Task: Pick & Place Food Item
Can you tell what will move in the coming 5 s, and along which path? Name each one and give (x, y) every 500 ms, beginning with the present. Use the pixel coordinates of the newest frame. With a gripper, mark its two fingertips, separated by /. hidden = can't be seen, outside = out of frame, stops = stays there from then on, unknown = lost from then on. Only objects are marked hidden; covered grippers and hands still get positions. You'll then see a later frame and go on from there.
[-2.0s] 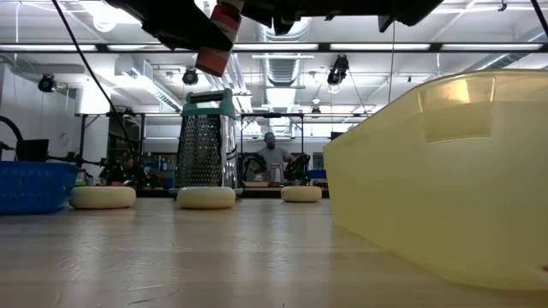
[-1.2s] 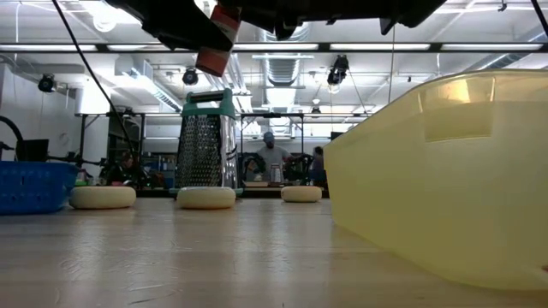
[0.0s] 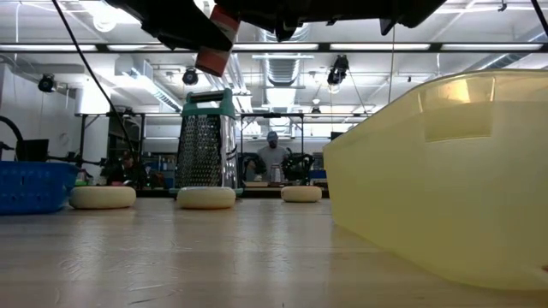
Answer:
red and white spice bottle: (219, 37) (219, 37) (219, 36) (225, 40) (230, 44) (230, 44) (231, 44) (235, 46) (237, 46) (237, 46) (252, 52)
robot's left gripper: (229, 51)/(230, 46) (229, 51)/(230, 46) (231, 48)/(231, 41) (232, 49)/(232, 35) (232, 48)/(233, 30) (232, 48)/(233, 30) (231, 52)/(232, 34) (230, 53)/(233, 36) (229, 51)/(232, 44) (218, 60)/(223, 61) (203, 80)/(207, 83)
robot's right gripper: outside/(218, 5) outside/(218, 5) outside/(218, 5) outside/(219, 6) outside/(219, 7) outside/(218, 6) (221, 10)/(225, 16) (224, 10)/(229, 15) (225, 9)/(229, 14) (225, 9)/(229, 14) (234, 24)/(239, 27)

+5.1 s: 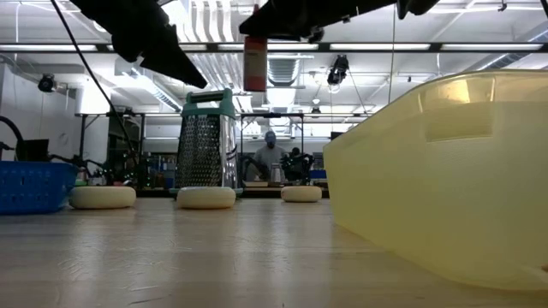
red and white spice bottle: (256, 54) (307, 62) (330, 77) hidden hidden hidden hidden hidden hidden hidden hidden
robot's right gripper: (241, 29)/(247, 32) (292, 49)/(301, 47) (315, 64)/(324, 59) (346, 99)/(354, 93) (378, 138)/(385, 132) (394, 157)/(401, 152) (405, 173)/(413, 171) (406, 176)/(415, 174) (405, 192)/(413, 191) stops

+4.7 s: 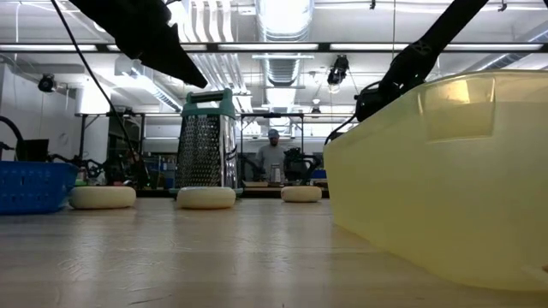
robot's right gripper: (405, 193)/(414, 192) (403, 194)/(417, 192) (400, 195)/(416, 192) (397, 182)/(413, 181) (386, 142)/(402, 145) (371, 103)/(382, 111) (349, 71)/(354, 84) (363, 4)/(356, 33) outside outside outside

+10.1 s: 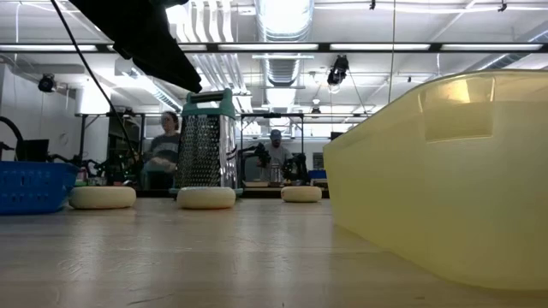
red and yellow food bag: hidden hidden hidden hidden (529, 0) (497, 2) (457, 4) (422, 2) hidden hidden hidden
robot's left gripper: (200, 90)/(199, 81) (200, 90)/(199, 81) (200, 90)/(199, 81) (200, 90)/(199, 81) (200, 90)/(199, 81) (200, 90)/(199, 81) (200, 90)/(199, 81) (200, 90)/(199, 81) (196, 98)/(194, 92) (194, 105)/(192, 99) (195, 104)/(194, 98)
robot's right gripper: outside outside outside outside outside outside outside outside outside (509, 35)/(509, 36) (523, 124)/(523, 124)

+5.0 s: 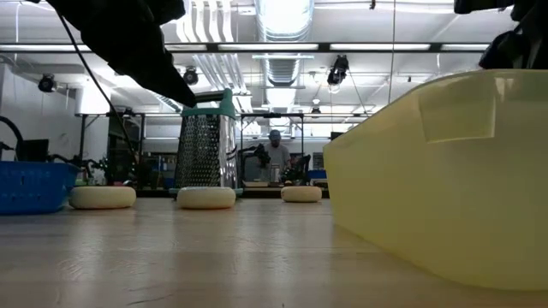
red and yellow food bag: hidden (484, 79) (505, 141) hidden hidden hidden hidden hidden hidden hidden hidden
robot's left gripper: (195, 104)/(194, 98) (195, 104)/(194, 98) (195, 110)/(193, 105) (191, 122)/(189, 118) stops
robot's right gripper: (523, 124)/(523, 124) (518, 115)/(517, 115) outside outside outside outside outside outside outside outside outside

